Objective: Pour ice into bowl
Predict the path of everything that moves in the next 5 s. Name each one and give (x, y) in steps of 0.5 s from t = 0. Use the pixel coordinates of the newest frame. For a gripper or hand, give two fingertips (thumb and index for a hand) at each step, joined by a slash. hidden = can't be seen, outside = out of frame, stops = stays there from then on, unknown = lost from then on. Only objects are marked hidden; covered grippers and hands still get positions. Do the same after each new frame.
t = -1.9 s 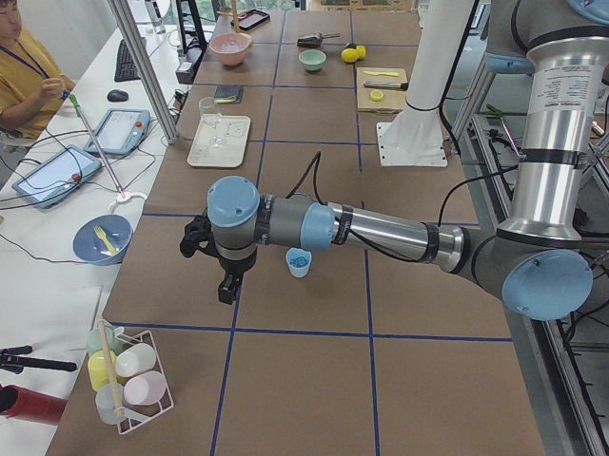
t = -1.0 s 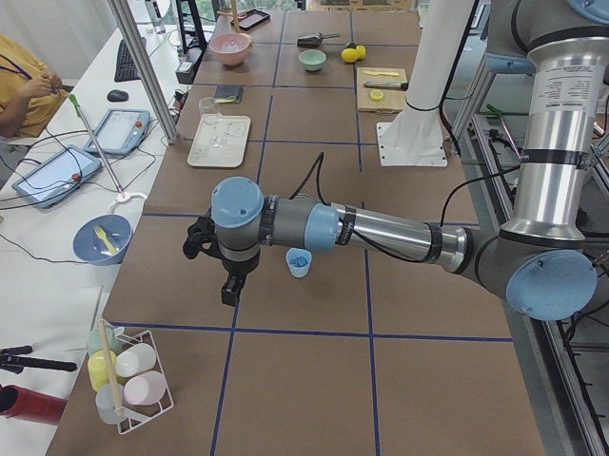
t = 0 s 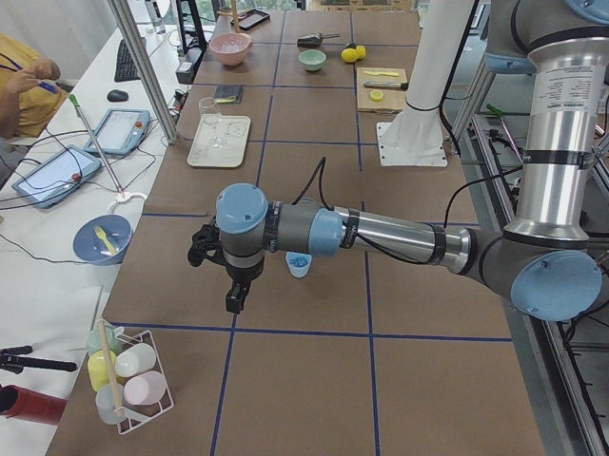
green bowl: (312, 60) (312, 60) (312, 60) (312, 60) (312, 60) (312, 60) (312, 60) (308, 65) (302, 73) (304, 102) (307, 134)
hand on the left: (33, 73)/(40, 82) (31, 69)/(36, 75) (28, 65)/(33, 69) (26, 65)/(32, 69) (25, 64)/(30, 69) (23, 64)/(29, 69) (23, 64)/(29, 70) (22, 66)/(28, 72) (21, 69)/(27, 74) stops
robot's left gripper: (239, 307)/(253, 274) (244, 311)/(258, 278) (248, 313)/(261, 280) (249, 297)/(266, 268) (249, 293)/(266, 264) (247, 291)/(264, 263) (245, 289)/(263, 261) (242, 287)/(262, 260) (241, 276)/(261, 251) (247, 259)/(263, 233) (250, 257)/(264, 231)
robot's right gripper: (301, 9)/(298, 2) (303, 9)/(301, 3) (304, 9)/(302, 3) (307, 16)/(305, 10) (308, 39)/(307, 33) (309, 56)/(309, 49) (311, 59)/(311, 56) (310, 57)/(310, 57) (305, 68)/(305, 68) (306, 101)/(306, 100) (313, 131)/(313, 131)

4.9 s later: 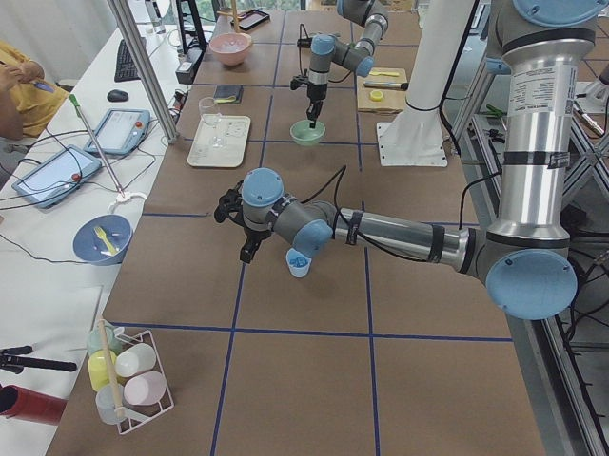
green bowl: (307, 132) (307, 144) stops
robot's left gripper: (250, 257)/(264, 231) (253, 258)/(266, 232) (263, 254)/(275, 230) (281, 258)/(294, 235) (293, 262)/(306, 238) (302, 263)/(310, 239) (311, 276)/(315, 251) (312, 277)/(316, 253) (308, 274)/(313, 253) (307, 274)/(312, 253) (298, 276)/(302, 254)
robot's right gripper: (313, 128)/(313, 128) (313, 139)/(313, 138) (308, 138)/(314, 132) (303, 130)/(311, 123) (298, 113)/(306, 107) (290, 102)/(299, 97) (288, 99)/(297, 94) (290, 94)/(299, 91) stops

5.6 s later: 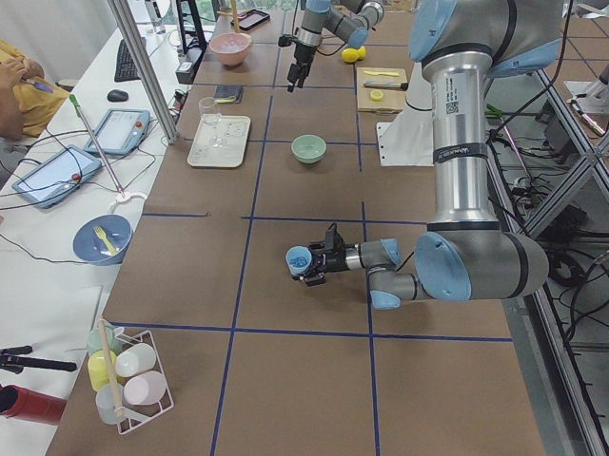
light blue cup: (299, 262) (295, 235) (292, 208) (288, 181) (288, 161) (290, 151) (295, 149) (300, 146) (304, 143) (305, 140) (306, 137)
hand on the left: (19, 58)/(26, 63) (22, 61)/(29, 66) (24, 64)/(31, 69) (27, 66)/(34, 72) (25, 64)/(33, 71) (24, 63)/(32, 70) stops
robot's left gripper: (292, 277)/(296, 255) (290, 274)/(292, 258) (284, 250)/(290, 236) (278, 191)/(286, 181) (277, 159)/(286, 157) (279, 150)/(288, 154) (289, 140)/(294, 153) (291, 136)/(294, 153) (299, 135)/(301, 152) (300, 131)/(301, 149) (299, 129)/(301, 145)
robot's right gripper: (291, 93)/(300, 89) (291, 92)/(300, 88) (292, 89)/(301, 85) (289, 79)/(298, 75) (287, 68)/(296, 63) (286, 64)/(295, 59) (285, 64)/(294, 59) (284, 62)/(295, 56) stops

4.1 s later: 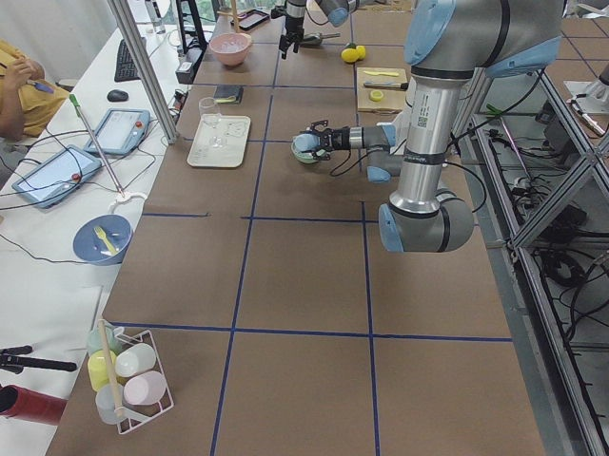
light blue cup: (304, 142) (305, 139) (306, 136) (307, 134) (308, 136) (310, 142) (307, 158) (299, 185) (292, 211) (288, 223) (287, 233)
hand on the left: (25, 62)/(32, 67) (24, 61)/(32, 66) (23, 60)/(31, 65) (26, 60)/(33, 65) (29, 61)/(37, 66) (31, 63)/(39, 68) (31, 65)/(40, 70) (31, 67)/(39, 73) (31, 68)/(38, 75) stops
robot's left gripper: (300, 134)/(301, 151) (300, 130)/(301, 148) (299, 129)/(301, 144) (298, 131)/(302, 141) (299, 134)/(304, 137) (300, 141)/(306, 142) (300, 160)/(308, 159) (288, 190)/(297, 189) (281, 218)/(291, 212) (279, 233)/(286, 221) (277, 250)/(281, 235)

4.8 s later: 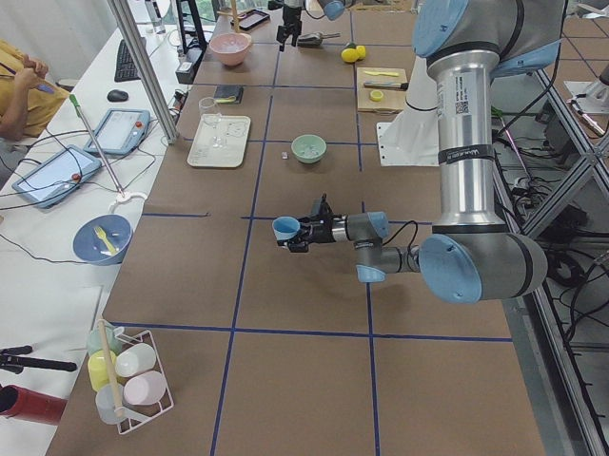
light blue cup: (286, 230) (289, 238) (291, 246) (293, 255) (294, 255) stops
robot's left gripper: (278, 243)/(283, 229) (279, 259)/(282, 242) (283, 267)/(285, 250) (287, 267)/(289, 251) (289, 267)/(291, 250) (290, 269)/(294, 247) (295, 271)/(299, 248) (307, 276)/(313, 254) (321, 274)/(330, 252) (323, 280)/(336, 260) (308, 294)/(326, 275)
robot's right gripper: (283, 52)/(294, 47) (283, 52)/(294, 48) (283, 52)/(294, 48) (283, 52)/(294, 47) (283, 51)/(294, 47) (283, 51)/(294, 47) (283, 52)/(294, 47) (283, 52)/(294, 47) (283, 52)/(294, 47) (286, 61)/(296, 57) (301, 92)/(310, 86)

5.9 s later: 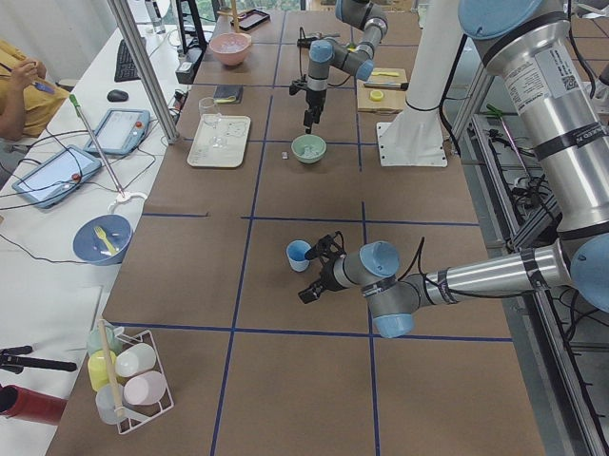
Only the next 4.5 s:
green bowl: (308, 148) (308, 148) (308, 146) (309, 119) (309, 94) (307, 85) (306, 75) stops
clear ice cubes: (308, 151) (308, 151) (308, 149) (309, 121) (309, 96) (307, 87) (306, 77) (305, 70) stops
robot's right gripper: (309, 133)/(317, 124) (311, 144)/(317, 134) (313, 142)/(315, 140) (315, 117)/(316, 116) (313, 87)/(313, 86) (308, 60)/(308, 59) (309, 59)/(309, 58) (307, 64)/(307, 63) stops

